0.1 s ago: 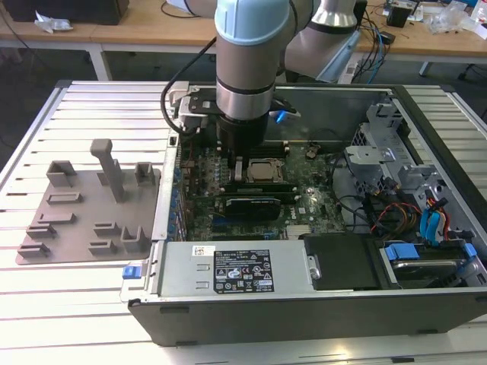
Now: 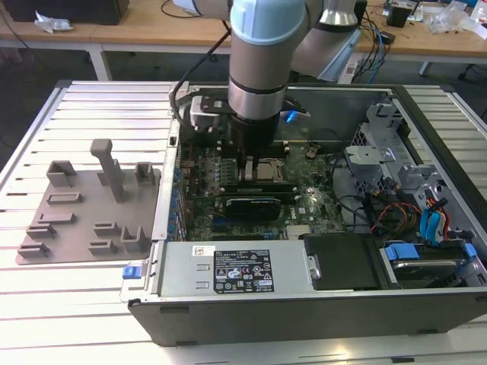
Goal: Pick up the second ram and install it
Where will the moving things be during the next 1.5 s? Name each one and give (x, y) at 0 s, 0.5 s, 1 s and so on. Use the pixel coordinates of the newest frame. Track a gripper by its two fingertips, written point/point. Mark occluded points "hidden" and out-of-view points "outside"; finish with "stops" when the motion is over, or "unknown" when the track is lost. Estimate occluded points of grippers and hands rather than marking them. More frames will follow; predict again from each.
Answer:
gripper: (240, 187)/(240, 187) (256, 186)/(256, 186) (259, 169)/(259, 169) (261, 153)/(261, 153)

